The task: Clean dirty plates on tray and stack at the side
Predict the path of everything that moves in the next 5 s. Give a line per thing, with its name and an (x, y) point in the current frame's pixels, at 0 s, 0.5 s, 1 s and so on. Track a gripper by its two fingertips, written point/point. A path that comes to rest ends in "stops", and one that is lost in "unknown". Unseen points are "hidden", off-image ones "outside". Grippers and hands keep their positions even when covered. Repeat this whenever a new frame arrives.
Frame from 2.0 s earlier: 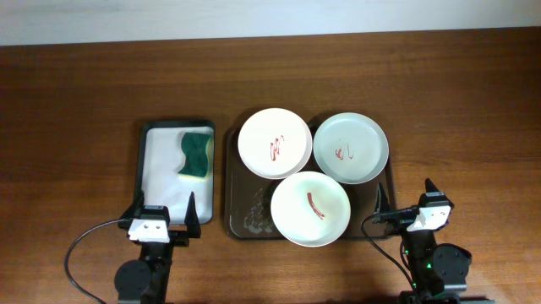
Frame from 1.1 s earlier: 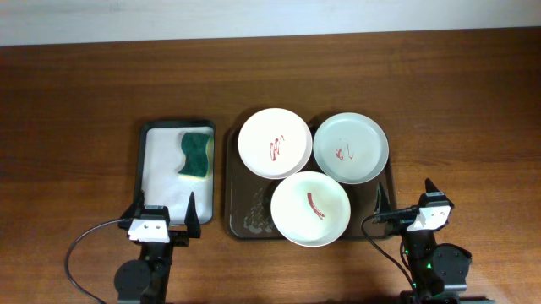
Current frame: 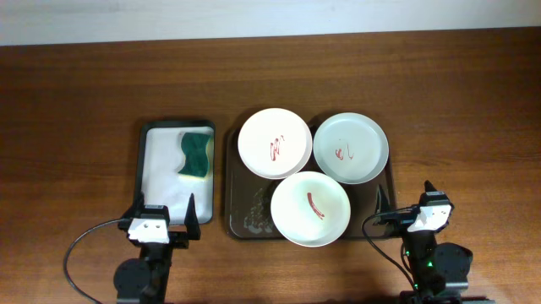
green and yellow sponge: (196, 155) (196, 155) (196, 155) (196, 155) (196, 155) (196, 156) (193, 169) (190, 180) (189, 184) stops
robot's left gripper: (146, 194)/(191, 196) (142, 192)/(189, 194) (144, 189)/(190, 191) (154, 153)/(198, 156) (175, 149)/(207, 149) (187, 160)/(210, 160) (196, 171)/(196, 171) (191, 183)/(191, 183) (190, 189)/(191, 189) stops
robot's right gripper: (380, 187)/(424, 184) (380, 186)/(423, 184) (372, 182)/(413, 182) (369, 183)/(409, 183) (369, 183)/(409, 183) (369, 183)/(409, 183) (368, 185)/(408, 185) (359, 200)/(384, 203) (342, 204)/(357, 205) (346, 207)/(354, 208) (341, 210)/(342, 210)

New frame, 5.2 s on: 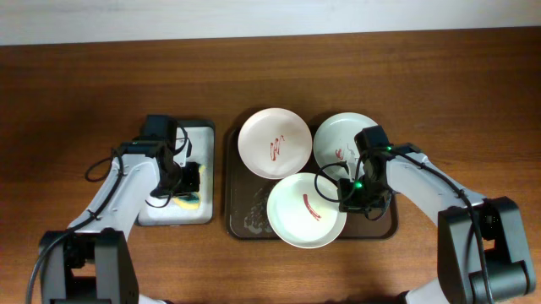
green and yellow sponge: (188, 186) (184, 167) (182, 159) (196, 170) (210, 176) (219, 156) (278, 169) (313, 192) (318, 200) (316, 202) (311, 201)
small tray of soapy water: (175, 172) (175, 172) (175, 172) (178, 172) (185, 173) stops
robot's left gripper: (190, 190)/(191, 190) (188, 174)/(189, 174) (179, 154)/(179, 154) (198, 174)/(199, 174) (219, 178)/(219, 178) (217, 160)/(217, 160) (285, 171)/(285, 171) (318, 195)/(318, 195) (320, 206)/(320, 206) (322, 215)/(323, 215) (310, 211)/(310, 211)

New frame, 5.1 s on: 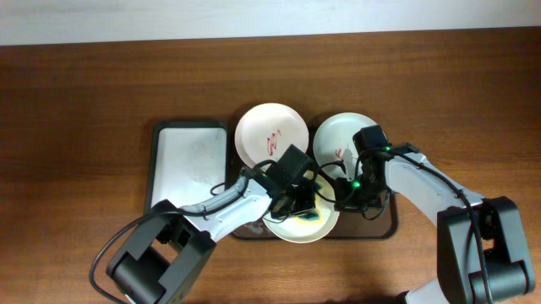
green and yellow sponge: (310, 201) (275, 192) (240, 182) (206, 173) (202, 174) (203, 176) (212, 173) (272, 179) (297, 190) (286, 195) (287, 195)
cream plate: (301, 207) (307, 204) (313, 200) (323, 196) (321, 200) (314, 203) (310, 203) stops
robot's left gripper: (307, 208)/(307, 208) (291, 205)/(291, 204) (257, 196)/(257, 196) (203, 177)/(203, 177) (202, 179)/(202, 179) (202, 180)/(202, 179) (205, 179)/(205, 179) (277, 182)/(277, 182) (302, 198)/(302, 198) (282, 198)/(282, 198) (254, 180)/(254, 180)
robot's right gripper: (338, 210)/(338, 210) (339, 211)/(339, 211) (345, 207)/(345, 207) (364, 189)/(364, 189) (357, 208)/(357, 208) (346, 216)/(357, 216) (346, 211)/(346, 211) stops

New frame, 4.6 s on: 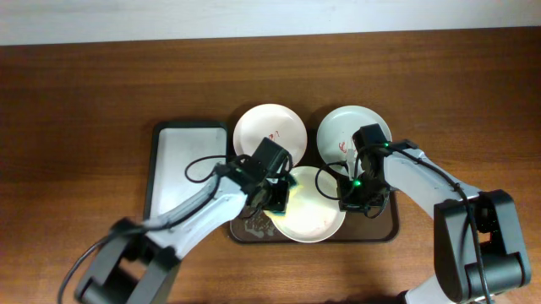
green and yellow sponge: (282, 195) (289, 195) (295, 196) (287, 193) (270, 189) (253, 185) (231, 179) (207, 172) (204, 177) stops
cream plate: (307, 203) (308, 203) (309, 203) (310, 203) (312, 203) (314, 202) (324, 198) (340, 192) (340, 160) (347, 153) (360, 152)
robot's left gripper: (278, 198)/(279, 198) (252, 178)/(252, 178) (295, 196)/(295, 196) (309, 202)/(309, 202) (294, 200)/(294, 200) (268, 192)/(269, 192) (216, 174)/(216, 174) (205, 176)/(206, 176) (204, 181)/(204, 181) stops
robot's right gripper: (343, 210)/(343, 210) (343, 212)/(346, 212) (343, 212)/(346, 212) (344, 213)/(347, 213) (344, 213)/(347, 213) (344, 211)/(344, 211) (373, 192)/(373, 192) (379, 187)/(379, 187) (381, 161)/(381, 161) (388, 155)/(388, 155) (408, 159)/(409, 159)

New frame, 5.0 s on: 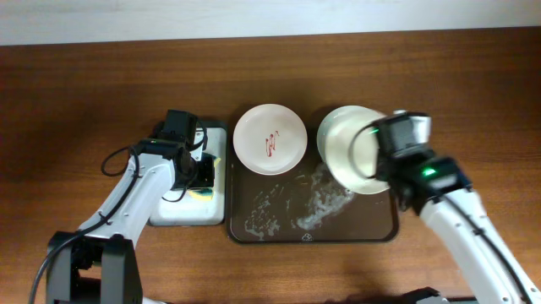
cream plate: (360, 152) (411, 165) (431, 171) stops
pale pink plate: (270, 139) (270, 139) (270, 139) (270, 139) (270, 139) (270, 139) (270, 139) (270, 139) (264, 147) (280, 182) (280, 181)
robot's left gripper: (204, 181)/(204, 181) (200, 180)/(200, 180) (200, 180)/(200, 180) (200, 180)/(200, 180) (200, 180)/(200, 180) (200, 180)/(200, 180) (200, 180)/(200, 180) (200, 180)/(200, 180) (200, 180)/(200, 180) (199, 178)/(199, 178) (192, 181)/(211, 181)
robot's right gripper: (408, 159)/(409, 159) (461, 187)/(461, 187) (451, 177)/(457, 184) (385, 145)/(396, 148) (331, 151)/(345, 148) (326, 156)/(341, 155) (314, 157)/(328, 157) (295, 156)/(309, 157) (297, 154)/(298, 154) (316, 188)/(316, 188) (312, 175)/(317, 176)

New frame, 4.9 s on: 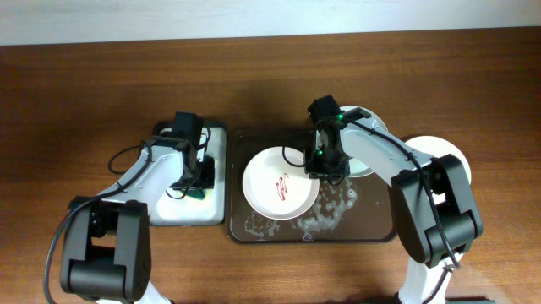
robot's left gripper: (193, 183)/(210, 182) (194, 171)/(213, 171) (195, 174)/(207, 174) (188, 169)/(216, 167) (205, 164)/(205, 164) (186, 172)/(214, 171) (191, 179)/(213, 177) (194, 178)/(212, 177) (204, 177)/(205, 177) (198, 176)/(199, 176) (199, 178)/(199, 178)

